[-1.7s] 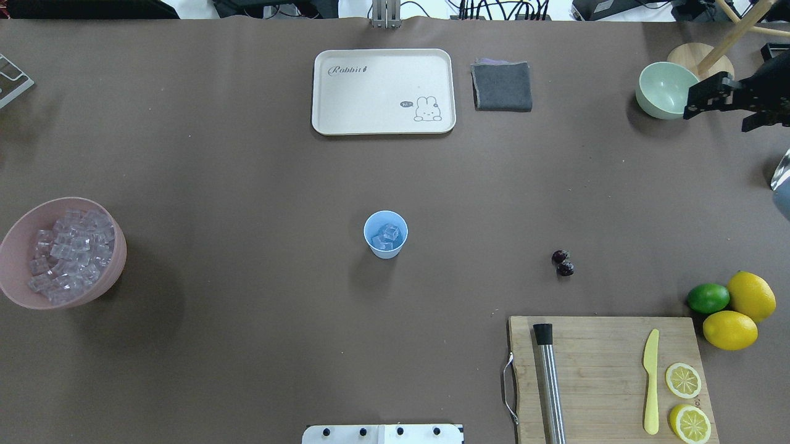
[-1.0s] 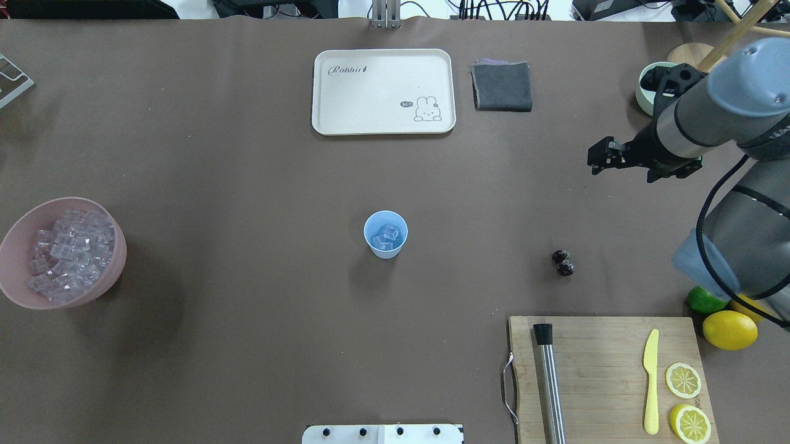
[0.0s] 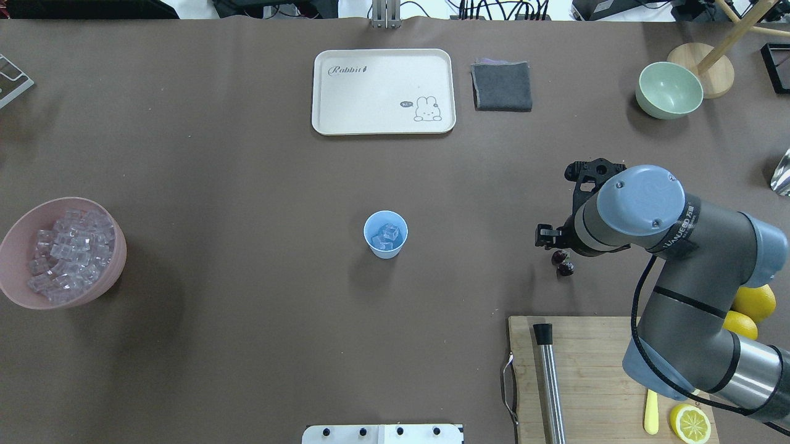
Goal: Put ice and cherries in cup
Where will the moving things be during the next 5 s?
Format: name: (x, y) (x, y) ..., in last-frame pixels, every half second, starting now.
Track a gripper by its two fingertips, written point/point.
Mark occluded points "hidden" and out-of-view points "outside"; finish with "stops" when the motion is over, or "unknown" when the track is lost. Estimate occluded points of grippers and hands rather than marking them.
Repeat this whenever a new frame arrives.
pair of dark cherries: (563, 263) (563, 263) (563, 263) (563, 263) (542, 253) (506, 236) (457, 226) (402, 231) (385, 235) stops
robot's right gripper: (545, 244)/(587, 247) (558, 257)/(587, 258) (558, 261)/(579, 262) (559, 261)/(577, 261) (565, 253)/(566, 253) (534, 231)/(535, 231) (457, 218)/(458, 218) (401, 221)/(402, 221) (384, 224)/(387, 224) (360, 224)/(405, 223) (382, 214)/(436, 216)

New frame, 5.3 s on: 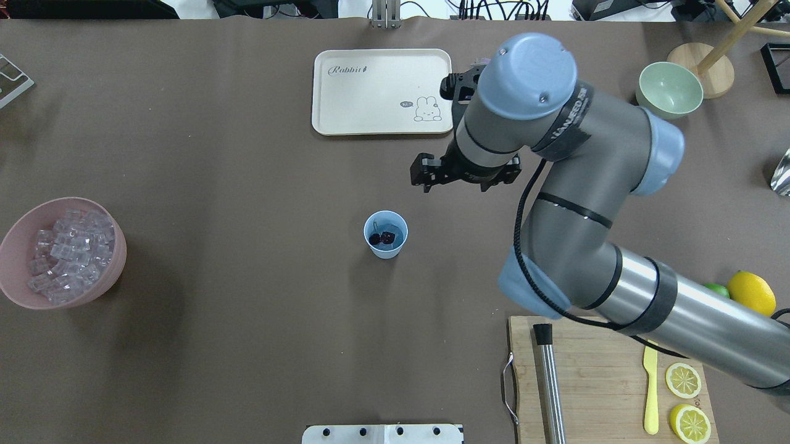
robot's right gripper: (425, 187)/(477, 187) (552, 139)/(602, 128) (744, 124)/outside outside outside outside outside outside outside stops

